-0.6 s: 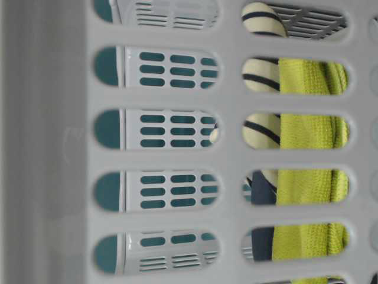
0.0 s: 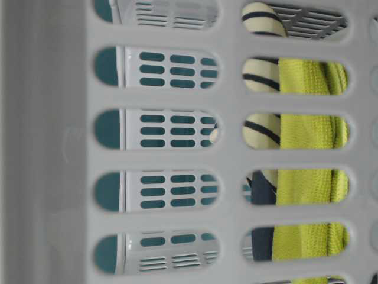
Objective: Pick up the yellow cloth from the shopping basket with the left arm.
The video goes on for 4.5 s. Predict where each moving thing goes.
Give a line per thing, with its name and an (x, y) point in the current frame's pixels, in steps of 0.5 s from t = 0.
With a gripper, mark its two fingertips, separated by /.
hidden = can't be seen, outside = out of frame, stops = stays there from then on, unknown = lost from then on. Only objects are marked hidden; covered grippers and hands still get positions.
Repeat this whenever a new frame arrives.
yellow cloth: (313, 168) (315, 168) (317, 167) (319, 167) (314, 168) (315, 168) (302, 168) (219, 165) (136, 162) (68, 160)
robot gripper: outside outside outside (331, 155)/(348, 183) (302, 140)/(293, 157) (319, 152)/(320, 165) (334, 163)/(343, 173) outside outside outside

